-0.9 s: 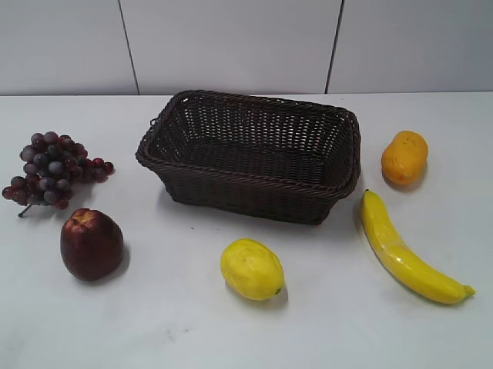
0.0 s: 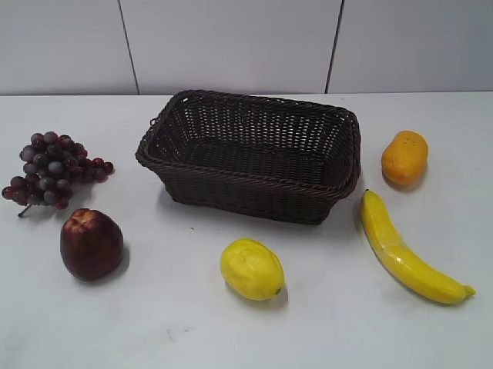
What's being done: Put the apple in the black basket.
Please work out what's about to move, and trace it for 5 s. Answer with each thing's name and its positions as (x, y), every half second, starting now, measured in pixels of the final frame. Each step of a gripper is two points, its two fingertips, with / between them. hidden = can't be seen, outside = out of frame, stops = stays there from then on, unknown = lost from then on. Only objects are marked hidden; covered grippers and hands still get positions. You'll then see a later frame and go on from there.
dark red apple: (92, 244) (92, 244) (92, 244) (92, 244) (92, 244) (93, 237) (108, 155) (170, 116) (232, 137) (240, 157) (240, 157)
robot's left gripper: outside outside outside/(41, 137) (66, 192)/(104, 217) (72, 221)/(108, 246) (75, 230)/(107, 251) (75, 157)/(111, 175) (173, 70)/(209, 82) (223, 130)/(256, 140) (223, 144)/(256, 155) (223, 106)/(260, 117)

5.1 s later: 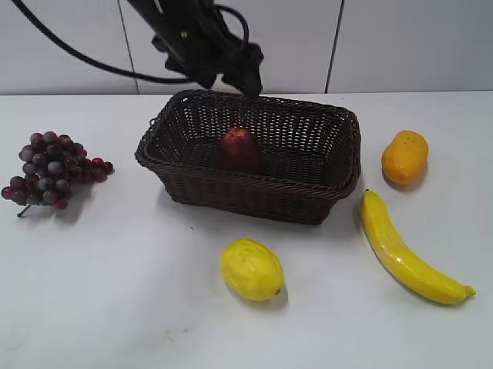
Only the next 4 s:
robot's left gripper: (219, 75)/(257, 86) outside/(174, 7) outside/(41, 115) outside outside outside outside outside outside

